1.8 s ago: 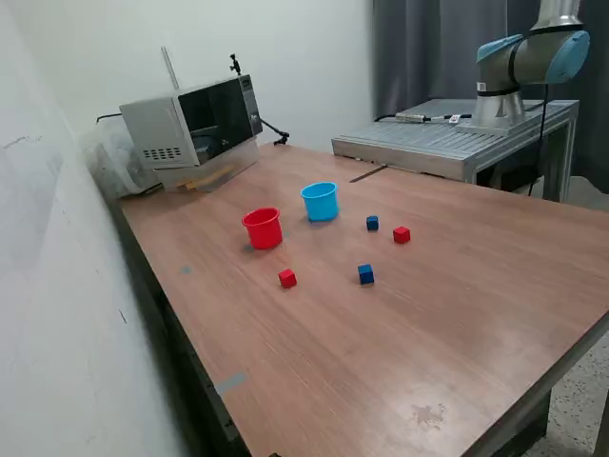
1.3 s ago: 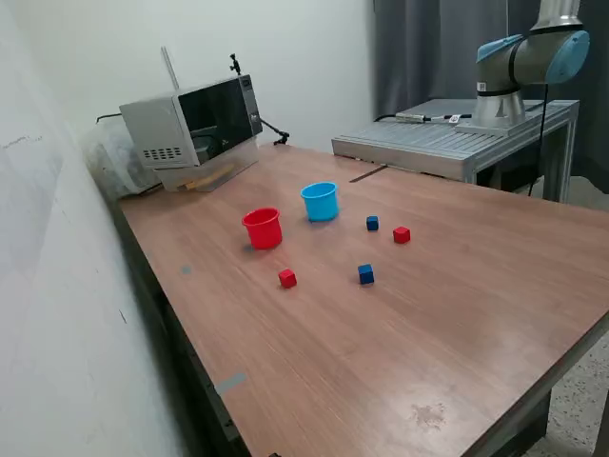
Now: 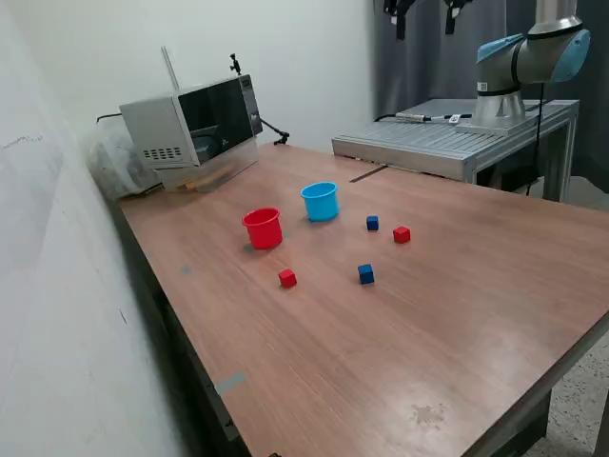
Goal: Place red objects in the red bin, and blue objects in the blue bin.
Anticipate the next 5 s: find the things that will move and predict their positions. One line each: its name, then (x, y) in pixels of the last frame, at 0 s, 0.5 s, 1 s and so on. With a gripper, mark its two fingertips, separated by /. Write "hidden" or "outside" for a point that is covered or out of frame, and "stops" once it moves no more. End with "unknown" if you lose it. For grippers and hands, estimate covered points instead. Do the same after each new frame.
blue cube: (372, 223) (372, 223) (372, 223) (372, 223) (372, 223) (372, 223) (372, 223) (370, 217) (366, 207) (343, 180) (325, 163)
gripper: (402, 39)/(447, 34) (379, 135)/(421, 134) (375, 170)/(415, 165) (370, 195)/(409, 189) (361, 212)/(397, 206) (355, 216)/(391, 211) (354, 221)/(390, 215) (374, 224)/(374, 224) (370, 215)/(370, 215) (345, 167)/(345, 167) (325, 164)/(325, 164)

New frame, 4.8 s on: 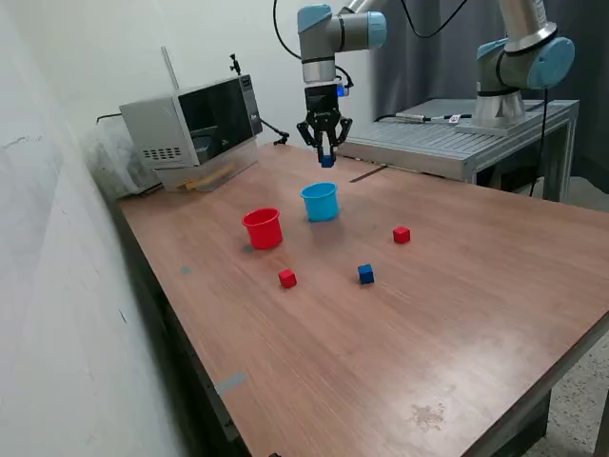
gripper: (328, 162)/(328, 162) (325, 166)/(325, 166) (310, 157)/(342, 155) (346, 116)/(382, 113) (341, 114)/(369, 115) (338, 187)/(356, 199) (368, 221)/(392, 238) (373, 240)/(397, 260) (364, 251)/(386, 272) (355, 255)/(374, 276) (363, 271)/(363, 271)

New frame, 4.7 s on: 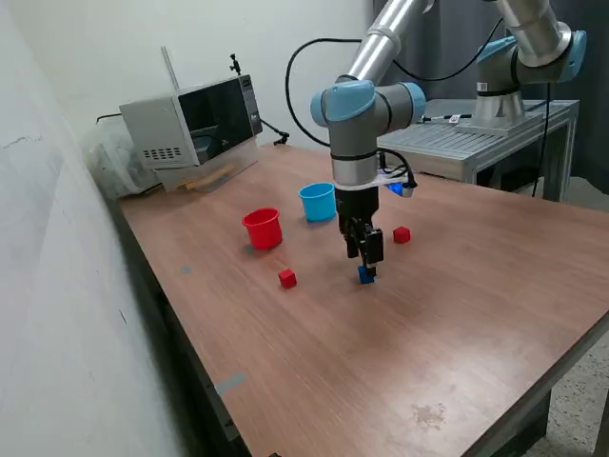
blue cube: (365, 274) (365, 267) (361, 254) (341, 214) (320, 174) (316, 166) (317, 167) hidden hidden hidden hidden
gripper: (354, 255)/(372, 276) (363, 271)/(363, 271) (359, 251)/(359, 251) (335, 182)/(335, 182) (313, 164)/(313, 164) (312, 164)/(312, 164) (313, 165)/(313, 165) (313, 155)/(316, 166) (337, 135)/(355, 142) (390, 114)/(424, 114) (392, 165)/(424, 169)

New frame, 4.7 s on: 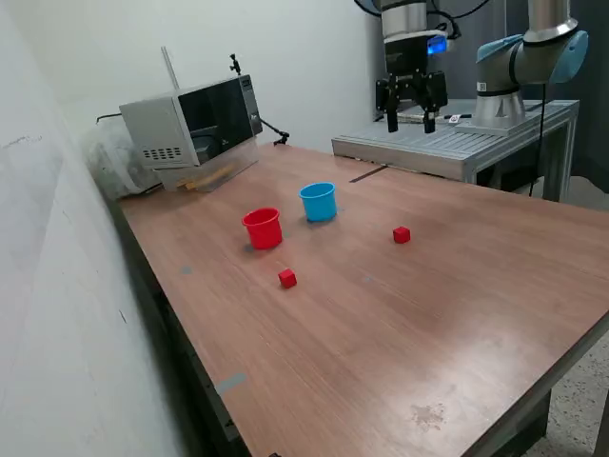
red cube: (402, 235) (402, 235) (402, 235) (402, 235) (400, 235) (375, 198) (319, 168) (266, 179) (260, 193) hidden hidden
gripper: (395, 130)/(429, 131) (389, 186)/(420, 192) (387, 212)/(415, 220) (388, 224)/(416, 234) (403, 238)/(403, 238) (378, 204)/(378, 204) (320, 169)/(320, 169) (269, 184)/(269, 184) (261, 199)/(261, 199) (257, 184)/(262, 194) (267, 141)/(285, 146)

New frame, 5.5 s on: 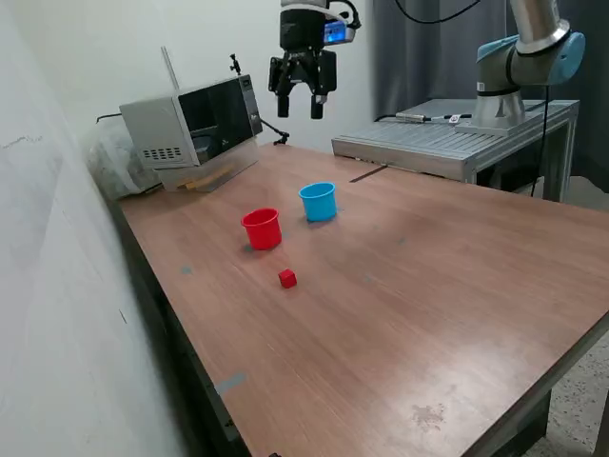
red cube: (287, 279) (287, 279) (287, 279) (287, 279) (287, 279) (287, 279) (289, 280) (281, 267) (274, 234) (269, 197) (262, 193)
gripper: (284, 118)/(315, 119) (270, 178)/(301, 184) (276, 236)/(305, 247) (281, 260)/(309, 273) (277, 260)/(304, 273) (276, 261)/(302, 275) (291, 277)/(291, 277) (287, 273)/(287, 273) (276, 220)/(276, 220) (268, 192)/(268, 192) (263, 190)/(263, 190)

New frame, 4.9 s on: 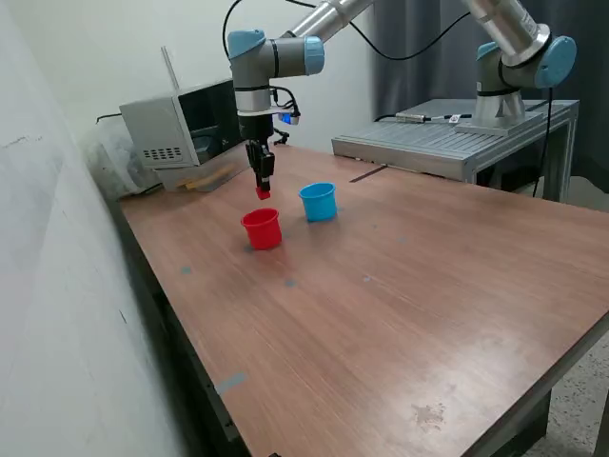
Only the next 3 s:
gripper: (264, 190)/(264, 190) (263, 193)/(263, 193) (262, 195)/(262, 195) (258, 170)/(271, 179) (323, 64)/(345, 63) outside (463, 8)/(503, 2)

